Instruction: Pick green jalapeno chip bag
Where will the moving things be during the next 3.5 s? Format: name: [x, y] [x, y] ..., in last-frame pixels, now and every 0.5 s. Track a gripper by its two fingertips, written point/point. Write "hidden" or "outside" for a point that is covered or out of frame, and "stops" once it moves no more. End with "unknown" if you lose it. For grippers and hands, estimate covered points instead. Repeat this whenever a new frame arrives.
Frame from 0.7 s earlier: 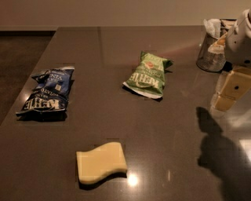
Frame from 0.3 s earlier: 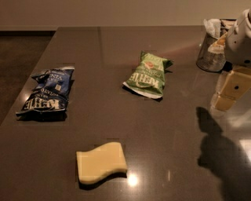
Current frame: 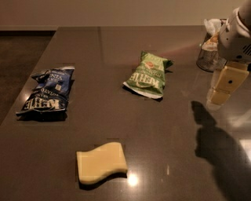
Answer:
green jalapeno chip bag: [148, 76] [148, 76] [148, 76] [148, 76] [148, 76] [148, 76] [147, 73] [146, 70]
robot gripper: [212, 107]/[204, 47] [202, 95]/[191, 43] [189, 85]/[174, 40] [175, 79]/[159, 39] [165, 77]/[151, 42] [160, 81]/[148, 52] [154, 77]/[148, 60] [150, 73]/[147, 63]

